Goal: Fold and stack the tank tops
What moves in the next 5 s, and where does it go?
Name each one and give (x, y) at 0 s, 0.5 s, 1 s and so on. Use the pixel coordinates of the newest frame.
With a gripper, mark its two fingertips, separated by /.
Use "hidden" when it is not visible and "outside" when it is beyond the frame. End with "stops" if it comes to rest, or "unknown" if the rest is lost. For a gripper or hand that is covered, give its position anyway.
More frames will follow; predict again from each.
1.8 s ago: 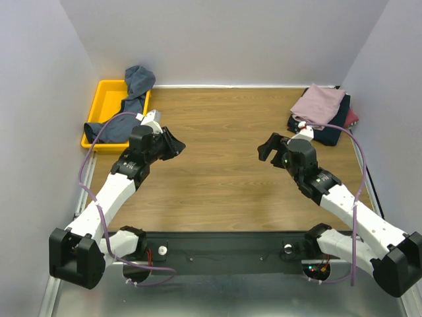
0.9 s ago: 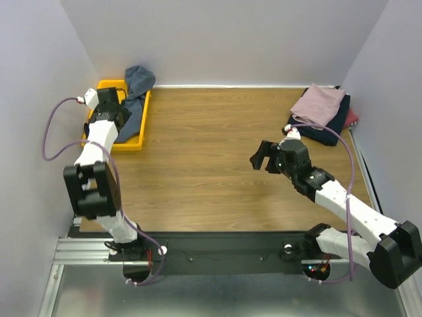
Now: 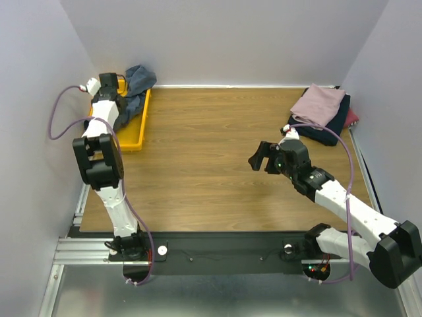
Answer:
blue-gray tank top: (128, 104) (166, 102) (193, 128) (198, 168) (197, 167) (197, 168) (197, 168) (198, 167) (202, 166) (205, 166) (208, 164)
robot's left gripper: (122, 109)/(122, 109) (154, 44)/(154, 44) (175, 69)/(175, 69) (183, 128)/(189, 125) (191, 164)/(192, 163) (202, 189)/(203, 188) (204, 194)/(207, 192) (206, 198)/(209, 197) (209, 203)/(215, 202) (216, 211)/(224, 210) (219, 204)/(219, 204)
robot's right gripper: (249, 159)/(268, 161) (249, 146)/(269, 149) (252, 139)/(273, 143) (250, 173)/(269, 175) (231, 195)/(241, 192) (220, 213)/(229, 207) (226, 209)/(227, 208) (225, 188)/(226, 188) (247, 172)/(247, 172) (259, 178)/(259, 178) (266, 173)/(266, 173)

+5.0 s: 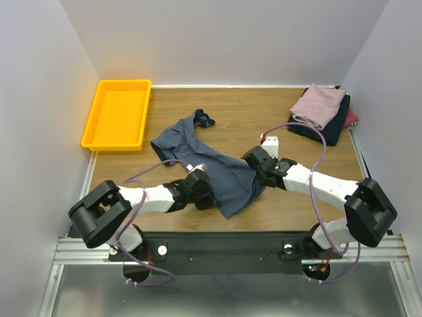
blue-gray tank top: (208, 164) (213, 165) (215, 165) (214, 165) (213, 164) (209, 159) (207, 151) (215, 137) (219, 131) (208, 162) (207, 162)
robot's left gripper: (219, 204)/(219, 204) (188, 183)/(188, 183) (225, 187)/(228, 186) (228, 205)/(237, 204) (230, 213)/(240, 213) (232, 200)/(232, 200) (208, 163)/(208, 163) (201, 136)/(201, 136) (184, 93)/(184, 93) (181, 173)/(181, 173) (173, 173)/(173, 173)
robot's right gripper: (266, 173)/(266, 173) (264, 176)/(276, 177) (258, 174)/(273, 175) (263, 181)/(265, 181) (261, 174)/(262, 174) (261, 173)/(262, 173) (258, 155)/(259, 155) (261, 111)/(261, 111) (268, 61)/(268, 61) (230, 129)/(235, 128) (213, 160)/(228, 156)

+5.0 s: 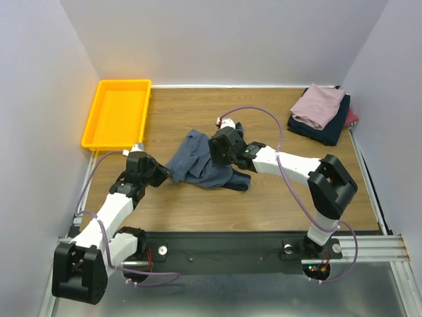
blue-gray tank top: (207, 162) (207, 160) (199, 160) (194, 161) (193, 163) (191, 164) (191, 164) (191, 164) (191, 164) (194, 161) (195, 147)
robot's left gripper: (172, 172)/(172, 172) (166, 162)/(166, 162) (153, 137)/(153, 137) (156, 140)/(156, 140) (153, 162)/(158, 156) (162, 171)/(170, 164) (179, 181)/(187, 175) (179, 175)/(179, 175) (177, 175)/(177, 175) (173, 175)/(173, 175) (151, 134)/(151, 134)
robot's right gripper: (213, 159)/(227, 155) (213, 143)/(223, 142) (220, 123)/(220, 123) (201, 135)/(208, 133) (191, 150)/(204, 146) (189, 140)/(201, 136) (187, 141)/(199, 137) (187, 137)/(199, 132) (180, 138)/(191, 132) (186, 141)/(187, 141) (205, 86)/(205, 86)

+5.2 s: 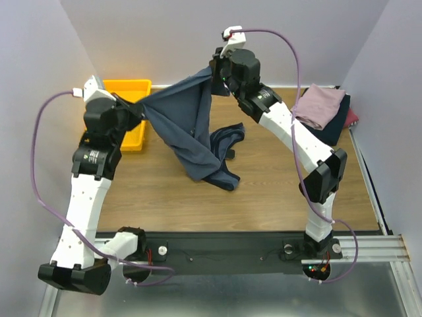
blue-gray tank top: (192, 129) (202, 101) (209, 101) (214, 137) (218, 161) stops
robot's left gripper: (139, 105)/(139, 105) (143, 52)/(143, 52) (159, 93)/(159, 93) (163, 183)/(168, 177) (157, 169)/(161, 165) (186, 168)/(193, 166) (208, 174)/(217, 174) (190, 180)/(197, 179) (187, 189)/(195, 188) (190, 187)/(193, 187) (193, 174)/(193, 174)
robot's right gripper: (213, 60)/(213, 60) (246, 15)/(246, 15) (253, 65)/(253, 65) (268, 174)/(283, 178) (269, 185)/(280, 189) (254, 192)/(264, 197) (246, 189)/(254, 194) (258, 192)/(259, 193) (262, 192)/(263, 192) stops

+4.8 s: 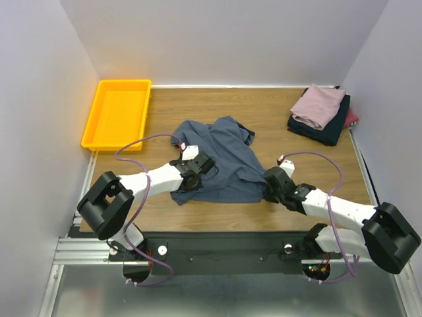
blue-gray tank top: (218, 162) (218, 161) (218, 160) (218, 159) (217, 159) (214, 157) (211, 155) (208, 154) (208, 154) (208, 153) (207, 136)
robot's left gripper: (192, 186)/(192, 186) (170, 129)/(170, 129) (167, 130)/(167, 130) (169, 129)/(169, 129) (170, 125)/(170, 125) (157, 107)/(157, 107) (158, 108)/(158, 108) (160, 108)/(160, 108) (161, 108)/(161, 108) (161, 108)/(161, 108) (156, 93)/(156, 93)
robot's right gripper: (264, 193)/(265, 194) (265, 190)/(269, 190) (259, 186)/(273, 190) (259, 193)/(270, 197) (252, 192)/(263, 194) (250, 188)/(255, 189) (242, 197)/(258, 199) (238, 200)/(253, 202) (233, 203)/(246, 204) (234, 199)/(240, 200) (256, 182)/(256, 182)

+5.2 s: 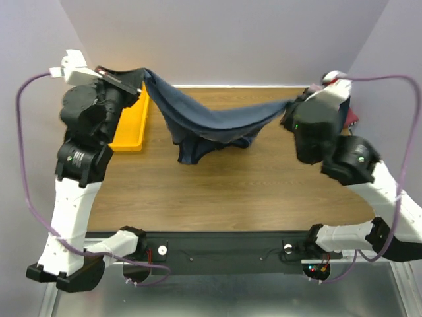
blue-gray tank top: (206, 121) (201, 115) (202, 101) (217, 52) (215, 40) (215, 58) (216, 69) (221, 76) (221, 49) (221, 92) (221, 128)
robot's left gripper: (140, 71)/(140, 71) (93, 39)/(93, 39) (130, 11)/(130, 11) outside outside outside outside outside outside (147, 95)/(147, 95) (163, 176)/(163, 176)
robot's right gripper: (291, 101)/(291, 101) (298, 30)/(298, 30) (289, 28)/(289, 28) outside outside outside outside outside outside (294, 92)/(294, 92) (281, 178)/(281, 178)

